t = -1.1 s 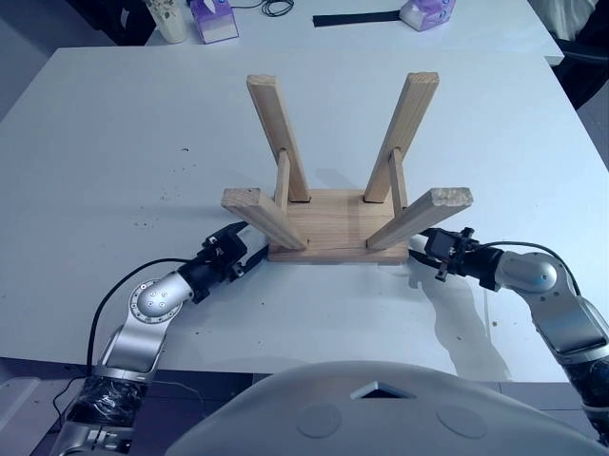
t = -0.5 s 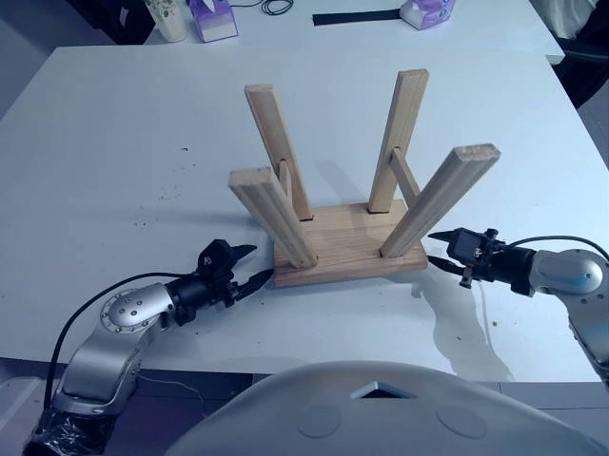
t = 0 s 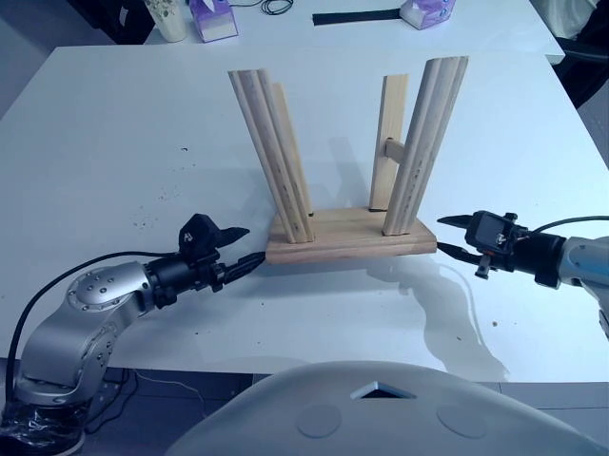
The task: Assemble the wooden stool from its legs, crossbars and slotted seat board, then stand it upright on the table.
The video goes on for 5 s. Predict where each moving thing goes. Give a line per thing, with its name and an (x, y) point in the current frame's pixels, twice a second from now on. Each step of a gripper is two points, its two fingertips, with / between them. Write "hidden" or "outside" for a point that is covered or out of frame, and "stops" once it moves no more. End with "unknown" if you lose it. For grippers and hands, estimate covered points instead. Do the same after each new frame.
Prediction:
wooden stool: (348, 179) (343, 186) (342, 202) (342, 205) (341, 206) (341, 207) (347, 209) (356, 206) (368, 215) (359, 209) (342, 194)
left gripper: (250, 231)/(265, 255) (243, 231)/(258, 257) (239, 234)/(251, 263) (241, 241)/(250, 272) (255, 249)/(261, 281) (266, 252)/(272, 279) (267, 262)/(270, 281) (258, 267)/(261, 287) (250, 268)/(249, 286) (257, 270)/(257, 283) (246, 247)/(254, 261)
right gripper: (436, 220)/(435, 244) (439, 221)/(437, 246) (442, 224)/(439, 249) (433, 240)/(429, 268) (418, 259)/(413, 290) (407, 259)/(400, 283) (411, 268)/(405, 287) (437, 271)/(432, 292) (484, 276)/(483, 295) (485, 260)/(486, 272) (447, 229)/(441, 243)

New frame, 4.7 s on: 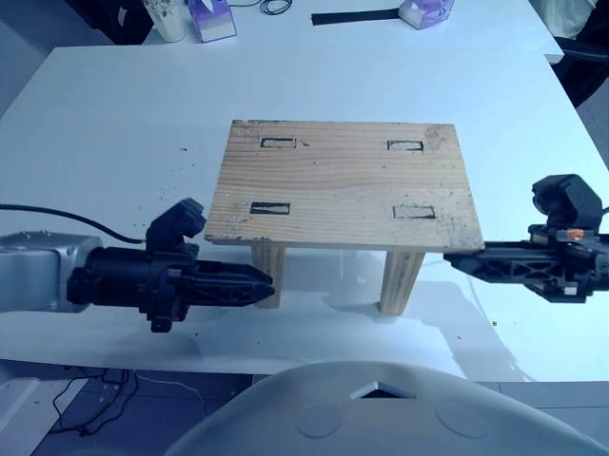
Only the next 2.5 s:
left gripper: (272, 279)/(275, 291) (229, 225)/(240, 242) (224, 173)/(241, 187) (240, 148)/(259, 160) (251, 143)/(269, 156) (257, 141)/(274, 154)
right gripper: (445, 248)/(443, 257) (449, 216)/(439, 233) (440, 177)/(425, 191) (429, 155)/(411, 166) (422, 143)/(404, 154) (419, 134)/(402, 145)

